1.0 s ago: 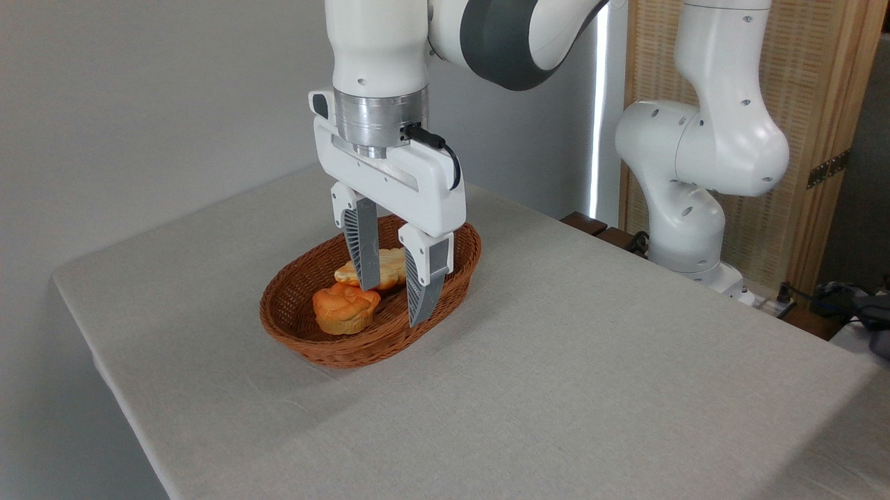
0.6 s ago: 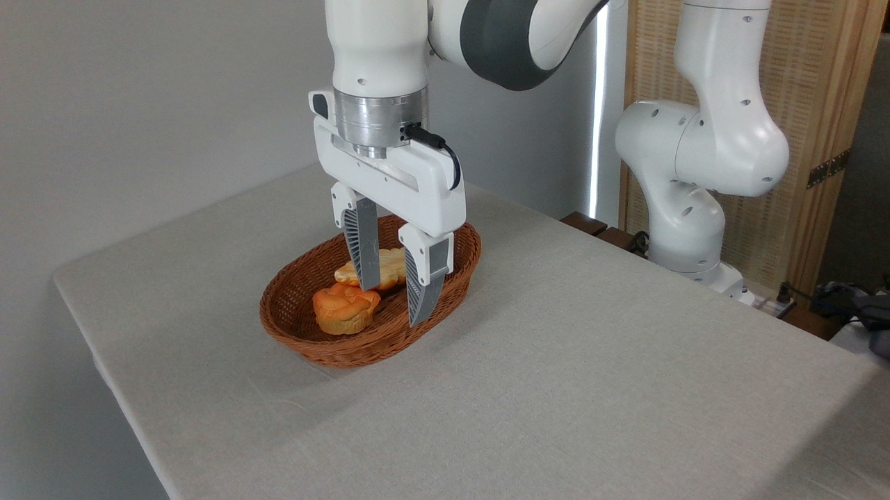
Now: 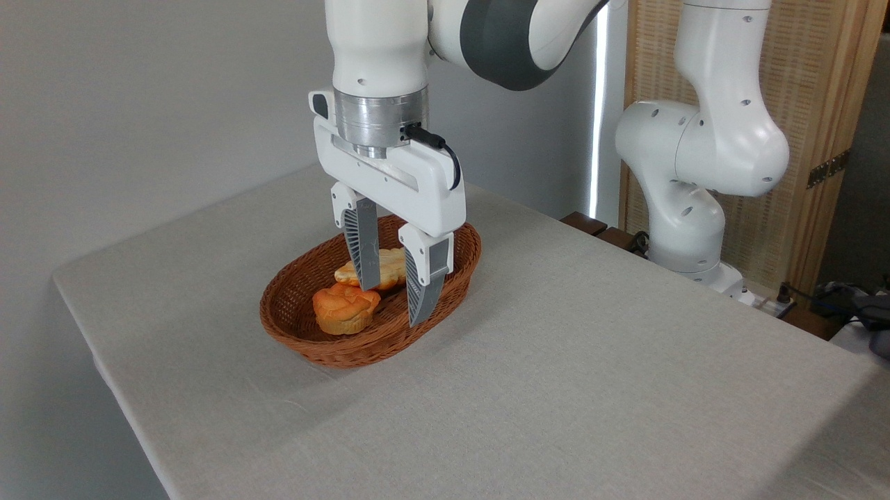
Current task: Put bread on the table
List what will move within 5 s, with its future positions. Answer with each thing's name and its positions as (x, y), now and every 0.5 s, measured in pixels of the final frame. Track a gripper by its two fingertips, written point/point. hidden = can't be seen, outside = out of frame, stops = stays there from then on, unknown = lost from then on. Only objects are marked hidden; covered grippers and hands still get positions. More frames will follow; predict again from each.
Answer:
robot gripper: (370, 287)/(416, 325) (364, 281)/(407, 318) (358, 270)/(399, 304) (352, 259)/(391, 288) (346, 247)/(384, 272) (347, 254)/(384, 279) (348, 261)/(384, 286) (351, 266)/(382, 289) (354, 267)/(377, 286) (354, 266)/(374, 282) (348, 260)/(369, 277)

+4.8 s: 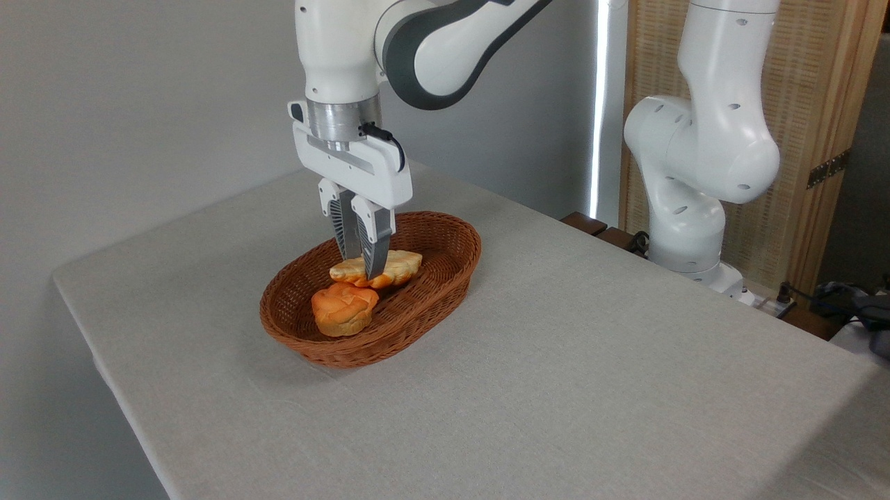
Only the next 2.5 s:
pale oblong bread: (377, 269) (366, 267) (399, 299) (429, 331) (434, 342) (424, 381)
robot gripper: (352, 262)/(371, 279) (342, 257)/(364, 274) (374, 287)/(399, 310) (402, 317)/(428, 345) (404, 329)/(430, 359) (397, 325)/(436, 366)

